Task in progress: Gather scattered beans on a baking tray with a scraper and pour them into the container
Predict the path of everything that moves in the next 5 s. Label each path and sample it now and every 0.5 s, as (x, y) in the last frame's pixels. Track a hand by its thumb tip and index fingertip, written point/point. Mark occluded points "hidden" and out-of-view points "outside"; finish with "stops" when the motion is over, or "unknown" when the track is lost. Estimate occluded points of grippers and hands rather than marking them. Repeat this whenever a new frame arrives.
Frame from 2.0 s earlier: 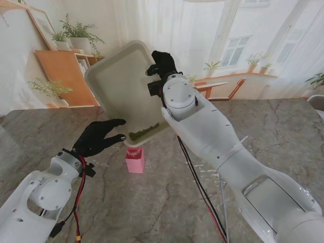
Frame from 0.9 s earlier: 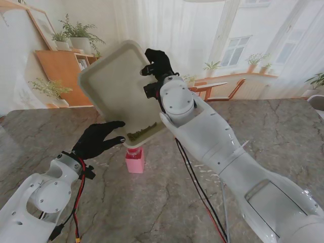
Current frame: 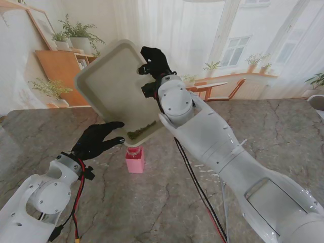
beige baking tray: (126, 92) (125, 92) (124, 92) (123, 92) (123, 92) (122, 92) (121, 92) (120, 93) (119, 93) stops
green beans: (139, 132) (137, 134) (135, 136) (134, 136) (134, 135) (134, 134) (133, 134) (133, 135) stops
right hand: (138, 71)/(141, 52) (135, 71)/(138, 51) (135, 71)/(137, 51) (134, 71)/(136, 50) (133, 70)/(135, 50) (131, 71)/(133, 50) (130, 71)/(132, 50) (129, 72)/(131, 51) (128, 72)/(129, 52) (127, 73)/(128, 53) (126, 74)/(126, 54)

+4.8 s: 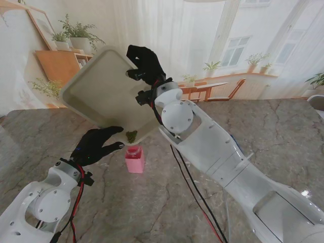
beige baking tray: (117, 95) (116, 95) (116, 96) (116, 95) (120, 92) (133, 87) (156, 91) (175, 107) (179, 131) (179, 142) (182, 147)
left hand: (124, 145)/(124, 129) (124, 146)/(123, 129) (123, 146)/(123, 130) (123, 146)/(122, 129) (122, 143)/(121, 125) (120, 139)/(119, 120) (120, 139)/(120, 119) (121, 141)/(120, 122) (122, 140)/(121, 122) stops
right hand: (127, 73)/(127, 54) (126, 74)/(126, 55) (125, 75)/(125, 56) (126, 74)/(126, 55) (131, 71)/(132, 52) (147, 67)/(151, 49) (172, 73)/(179, 57) (189, 92)/(196, 79) (193, 115)/(199, 107) (194, 125)/(198, 119) (193, 127)/(199, 120)

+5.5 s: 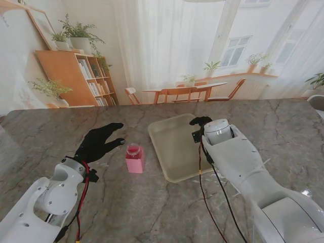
pink square container: (135, 159) (135, 159) (135, 159) (135, 159) (135, 159) (135, 159) (135, 159) (135, 159) (136, 157) (138, 155) (142, 153)
left hand: (125, 141)/(124, 125) (125, 143)/(124, 127) (120, 146)/(115, 125) (122, 155)/(116, 134) (125, 164)/(117, 144) (130, 169)/(124, 148) (130, 167)/(127, 146) (134, 165)/(131, 143) (136, 163)/(131, 144) (140, 162)/(133, 143) (144, 163)/(136, 139)
right hand: (190, 123)/(200, 118) (188, 115)/(195, 106) (181, 105)/(187, 90) (182, 119)/(186, 104) (182, 133)/(186, 119) (183, 137)/(186, 124) (182, 137)/(186, 126) (182, 137)/(185, 126) (183, 137)/(187, 127) (186, 136)/(189, 126) (190, 136)/(194, 126)

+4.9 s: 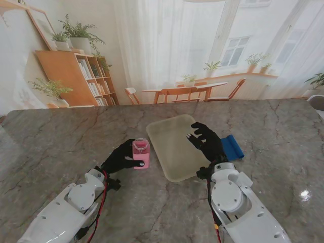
pink square container: (141, 154) (144, 148) (148, 145) (148, 139) (151, 135) (151, 135) (151, 136) (151, 137) (153, 144) (155, 152) (155, 156)
white square lid: (241, 183) (241, 183) (241, 183) (241, 183) (241, 183) (242, 181) (244, 179) (241, 176) (226, 150) (193, 132) (171, 131)
left hand: (144, 164)/(136, 140) (147, 160)/(140, 134) (151, 156)/(144, 130) (151, 150)/(142, 125) (154, 146)/(144, 120) (154, 146)/(144, 120) (154, 147)/(145, 121) (154, 148)/(145, 122) (155, 154)/(149, 128) (156, 163)/(153, 136) (156, 167)/(154, 140)
right hand: (187, 135)/(191, 126) (203, 140)/(205, 128) (223, 169)/(223, 150) (229, 188)/(229, 162) (228, 186)/(227, 161) (233, 185)/(231, 164) (235, 184)/(235, 165) (232, 182)/(234, 162) (217, 157)/(220, 139) (184, 141)/(186, 122) (163, 143)/(162, 123)

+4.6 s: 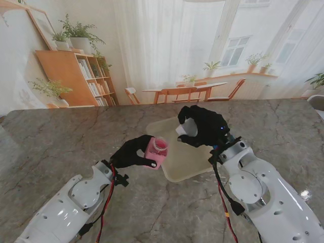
white square lid: (187, 129) (168, 132) (163, 138) (162, 142) (160, 145) (159, 146) (156, 144) (155, 143) (156, 143) stops
right hand: (178, 139)/(180, 119) (160, 143)/(159, 124) (157, 150)/(153, 131) (156, 153)/(151, 135) (155, 156)/(150, 139) (153, 157)/(147, 139) (148, 154)/(142, 135) (145, 152)/(140, 130) (153, 142)/(148, 117) (166, 155)/(151, 122) (162, 155)/(146, 129)

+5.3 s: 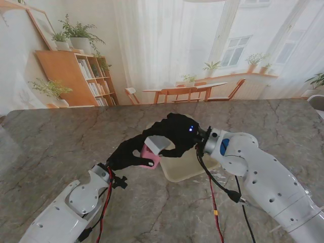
right hand: (159, 154)/(143, 133) (152, 154)/(142, 131) (145, 151)/(142, 129) (146, 149)/(140, 125) (158, 152)/(144, 124) (167, 155)/(145, 125) (161, 154)/(142, 131) (156, 153)/(141, 133) (152, 153)/(142, 132) (147, 152)/(142, 132) (153, 147)/(143, 117)

